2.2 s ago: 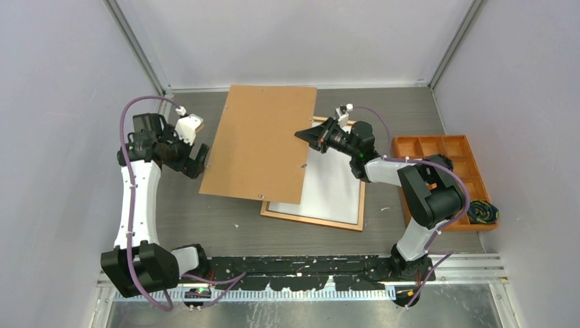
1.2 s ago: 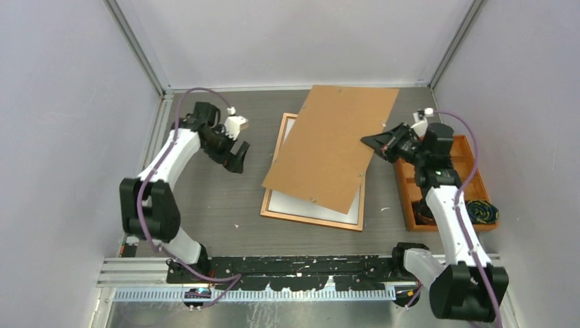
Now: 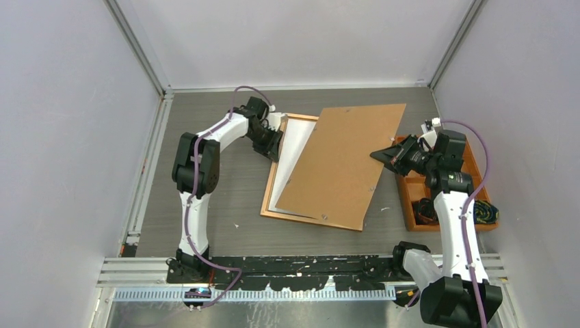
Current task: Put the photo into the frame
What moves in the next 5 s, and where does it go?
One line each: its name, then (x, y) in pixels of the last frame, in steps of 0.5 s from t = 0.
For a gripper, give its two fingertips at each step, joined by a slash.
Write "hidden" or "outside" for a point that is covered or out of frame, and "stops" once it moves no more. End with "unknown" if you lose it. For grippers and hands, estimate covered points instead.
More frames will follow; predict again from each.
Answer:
brown backing board: (339, 163) (323, 160) (306, 158) (294, 157) (294, 159) (292, 158) (289, 156) (287, 155) (285, 157) stops
wooden picture frame: (318, 169) (307, 169) (294, 169) (284, 169) stops
white photo sheet: (318, 169) (307, 169) (294, 169) (284, 169) stops
robot's left gripper: (272, 158)/(277, 160) (263, 159)/(268, 160) (239, 161)/(245, 163) (215, 148)/(235, 157) (199, 148)/(219, 153) (192, 154)/(213, 157) (195, 160)/(215, 162) (197, 166)/(216, 167) stops
robot's right gripper: (373, 155)/(373, 155) (363, 152)/(363, 152) (335, 154)/(335, 154) (324, 141)/(324, 141) (322, 144)/(322, 144) (322, 143)/(322, 144) (320, 144)/(320, 144) (316, 140)/(316, 141) (312, 142)/(312, 142) (312, 145)/(312, 145) (312, 148)/(312, 148)

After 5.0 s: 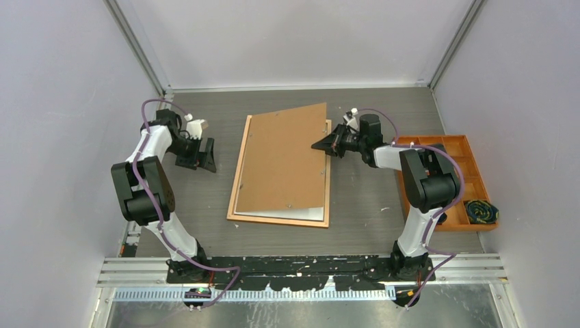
robot's left gripper: (196, 168)/(215, 170) (196, 169)/(215, 170) (196, 169)/(214, 171) (195, 170)/(214, 172) (195, 170)/(214, 172) (197, 171)/(216, 174) (208, 178)/(226, 182) (214, 178)/(229, 183) stops
robot's right gripper: (312, 148)/(312, 148) (311, 150)/(311, 150) (311, 151)/(311, 151) (311, 153)/(311, 153) (311, 151)/(311, 152) (312, 149)/(312, 150) (311, 148)/(311, 148) (310, 152)/(310, 152) (308, 152)/(309, 153) (298, 157)/(315, 165) (304, 160)/(327, 164)

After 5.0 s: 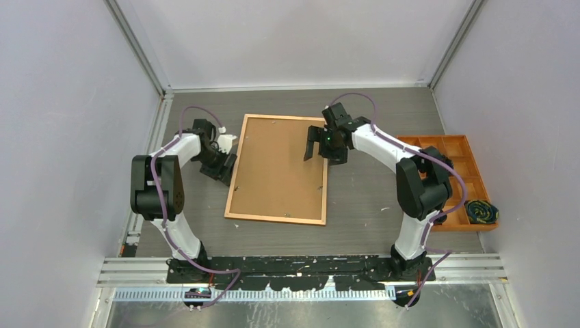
robot's right gripper: (305, 160)/(328, 164) (312, 150)/(334, 155) (320, 150)/(326, 152) (322, 147)/(325, 148) (322, 146)/(324, 147) (321, 146)/(323, 147) (323, 144)/(325, 145) (324, 142)/(326, 143) (322, 144)/(324, 145) stops

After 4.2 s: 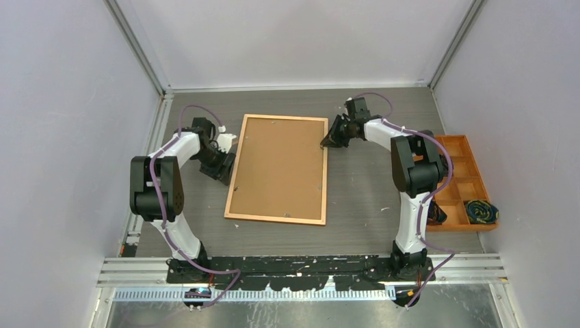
robot's right gripper: (321, 145)/(323, 145) (321, 146)/(322, 147) (322, 147)/(324, 148) (327, 146)/(328, 148) (325, 147)/(327, 149) (323, 150)/(325, 151) (319, 154)/(321, 155) (320, 156)/(327, 161) (316, 190)/(323, 195) (318, 188)/(324, 192) (318, 187)/(322, 190)

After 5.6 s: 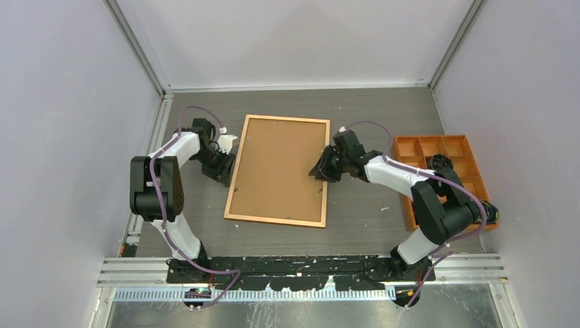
robot's left gripper: (221, 181)/(228, 184) (228, 187)/(232, 189) (237, 189)/(238, 190) (235, 175)/(238, 176) (237, 179)/(243, 179) (242, 183)/(244, 183) stops
robot's right gripper: (310, 175)/(315, 178) (267, 179)/(282, 184) (309, 154)/(328, 167) (310, 145)/(327, 158) (257, 181)/(271, 185) (244, 191)/(255, 195) (242, 192)/(251, 196) (242, 190)/(250, 194) stops

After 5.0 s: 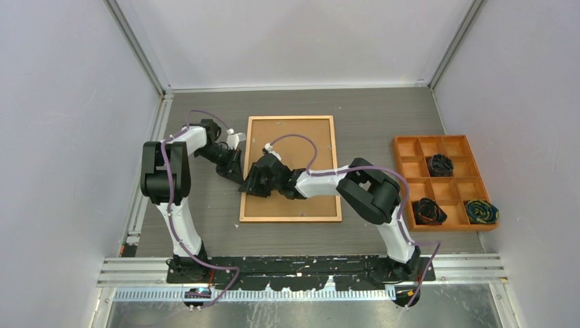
robot's left gripper: (243, 183)/(244, 183) (243, 183)/(244, 183) (236, 168)/(242, 168) (241, 161)/(244, 161) (245, 163)/(247, 162) (249, 164)/(252, 164) (249, 165)/(251, 165) (248, 165)/(250, 165) stops
robot's right gripper: (241, 189)/(248, 191) (248, 183)/(256, 186) (264, 156)/(274, 161) (262, 137)/(269, 142) (255, 137)/(262, 141) (253, 138)/(259, 141) (252, 139)/(257, 142) (256, 136)/(261, 139) (254, 136)/(260, 140) (251, 140)/(256, 142) (249, 137)/(258, 142)

